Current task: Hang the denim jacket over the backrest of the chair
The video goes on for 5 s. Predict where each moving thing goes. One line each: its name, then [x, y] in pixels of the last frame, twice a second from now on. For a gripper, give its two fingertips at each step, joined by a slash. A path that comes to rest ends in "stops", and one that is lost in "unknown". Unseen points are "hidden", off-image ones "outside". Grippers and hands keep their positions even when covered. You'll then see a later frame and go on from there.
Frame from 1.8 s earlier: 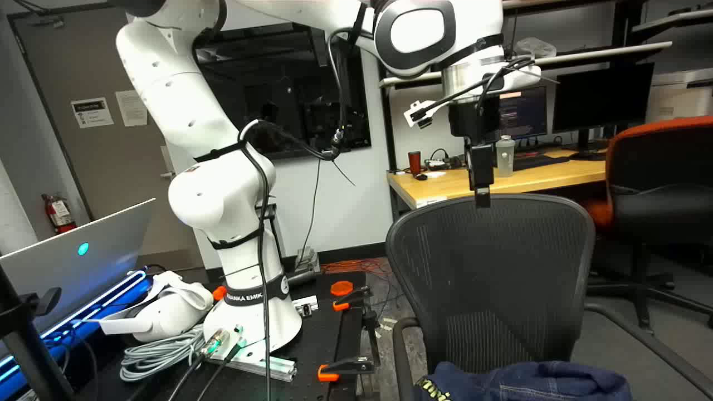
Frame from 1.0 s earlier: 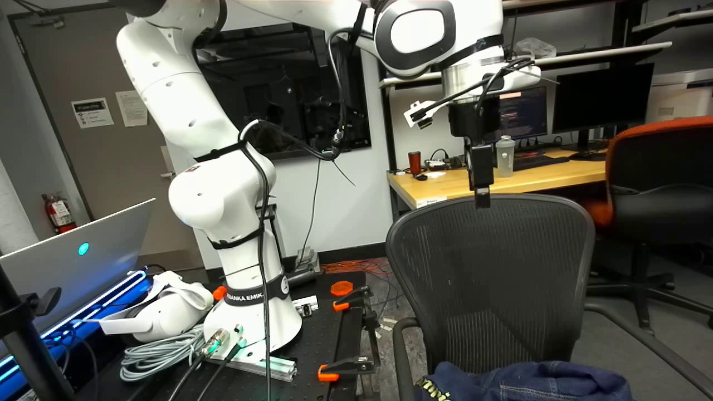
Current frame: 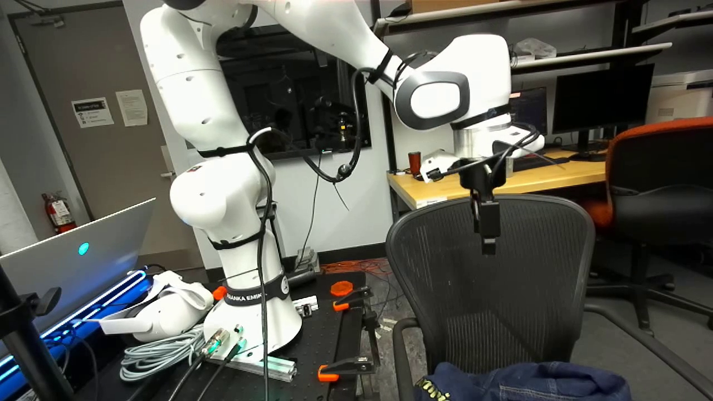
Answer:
gripper: [489, 251]/[481, 231] [498, 278]/[488, 257] [508, 277]/[498, 256] [507, 278]/[498, 258] [503, 298]/[494, 278] [521, 328]/[510, 303] [543, 335]/[531, 311] [549, 331]/[536, 307] [557, 346]/[545, 320] [569, 375]/[555, 347] [574, 382]/[558, 355]

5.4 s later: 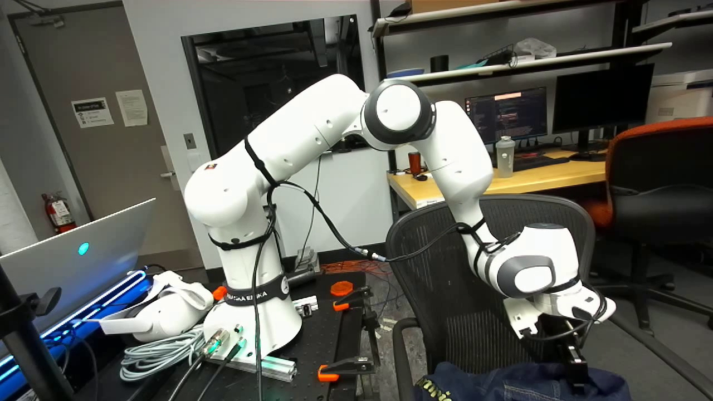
blue denim jacket: [524, 389] [530, 388] [552, 382] [589, 363] [611, 334] [615, 292] [610, 241] [594, 210] [566, 190] [539, 206] [518, 257]
gripper: [577, 391]/[567, 373] [583, 387]/[582, 384] [612, 361]/[611, 358] [648, 301]/[646, 298] [652, 234]/[649, 233] [631, 155]/[627, 154] [613, 95]/[610, 95] [586, 59]/[582, 60] [547, 50]/[543, 50] [494, 42]/[491, 42] [449, 81]/[436, 80]

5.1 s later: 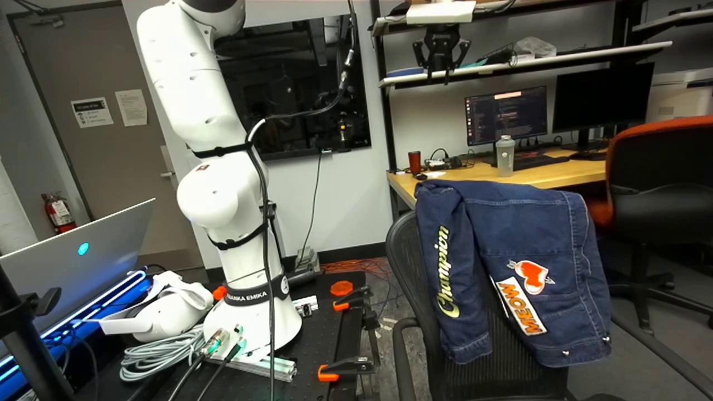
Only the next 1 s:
gripper: [447, 84]/[431, 83] [449, 93]/[415, 92] [466, 104]/[428, 100]

